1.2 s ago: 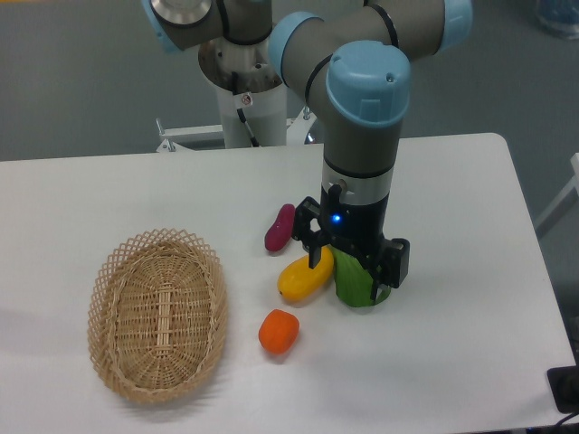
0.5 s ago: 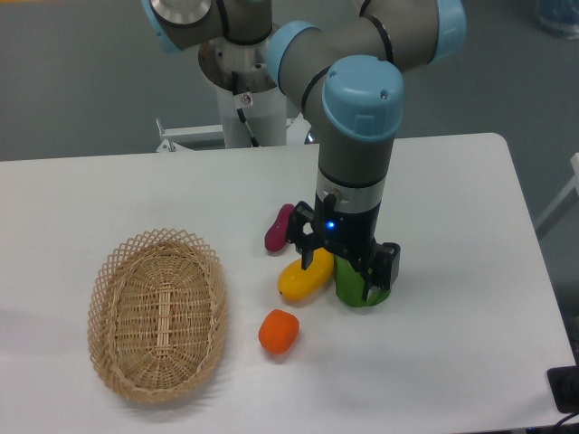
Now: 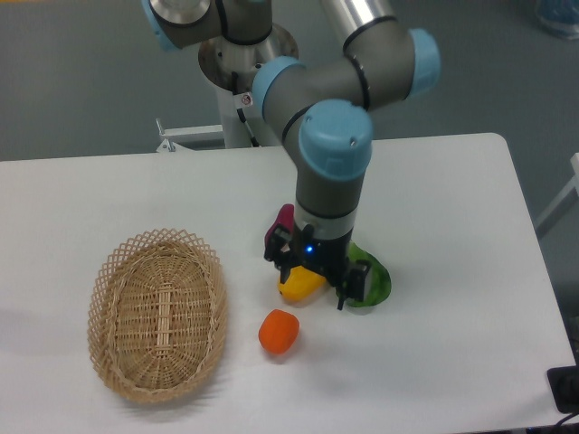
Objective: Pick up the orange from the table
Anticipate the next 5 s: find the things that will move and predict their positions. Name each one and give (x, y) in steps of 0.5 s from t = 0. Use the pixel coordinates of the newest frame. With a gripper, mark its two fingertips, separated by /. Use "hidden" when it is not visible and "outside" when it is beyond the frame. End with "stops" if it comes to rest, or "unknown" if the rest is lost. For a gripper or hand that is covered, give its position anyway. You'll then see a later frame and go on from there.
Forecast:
orange: (279, 332) (279, 332) (279, 332) (279, 332) (279, 332) (279, 332) (279, 332) (283, 331) (289, 330) (295, 329) (312, 310)
gripper: (339, 303)/(286, 279) (323, 315)/(274, 293) (309, 320)/(262, 300) (305, 327)/(259, 308) (299, 338)/(254, 320) (297, 340)/(257, 324) (295, 339)/(258, 324) (293, 339)/(261, 326) (289, 337)/(265, 327) (304, 334)/(280, 324) (322, 313)/(294, 298)

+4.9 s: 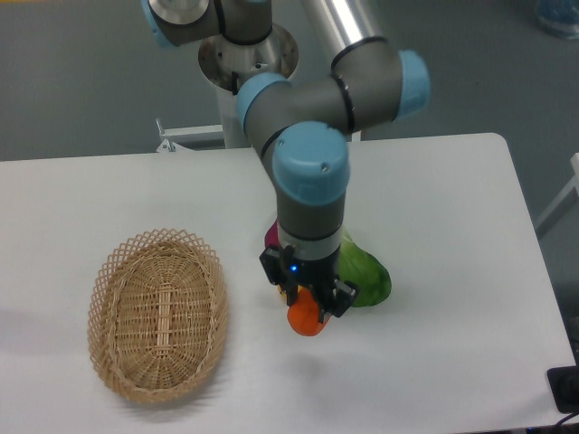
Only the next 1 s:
orange: (309, 313) (337, 288) (344, 284)
gripper: (319, 316)/(292, 302) (351, 293)/(321, 276) (357, 288)/(327, 271)

